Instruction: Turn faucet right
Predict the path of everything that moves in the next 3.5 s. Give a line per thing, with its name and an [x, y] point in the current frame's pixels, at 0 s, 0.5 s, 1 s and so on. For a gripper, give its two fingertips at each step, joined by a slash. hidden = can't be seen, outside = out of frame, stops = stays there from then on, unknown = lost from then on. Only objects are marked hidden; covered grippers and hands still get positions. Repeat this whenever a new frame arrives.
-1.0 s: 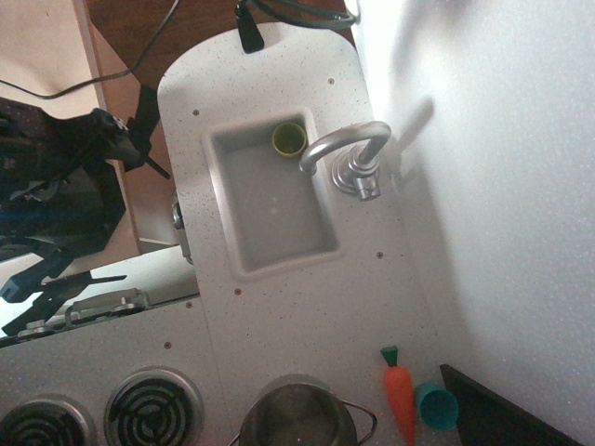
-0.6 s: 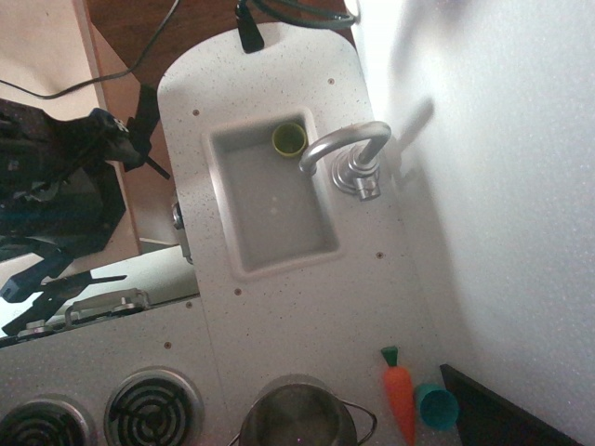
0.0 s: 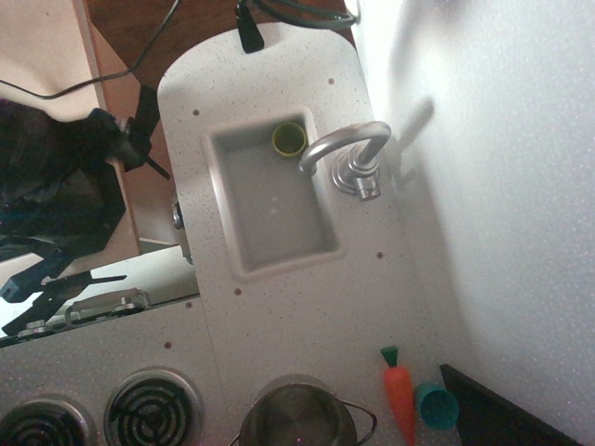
silver faucet: [351, 158] [351, 158] [351, 158] [351, 158] [351, 158] [352, 159] [352, 161] [364, 171]
black robot gripper: outside outside [226, 128]/[264, 89] [251, 135]/[294, 100] [259, 165]/[306, 131] [281, 179]/[330, 145] [311, 175]/[364, 141] [297, 240]/[354, 203]

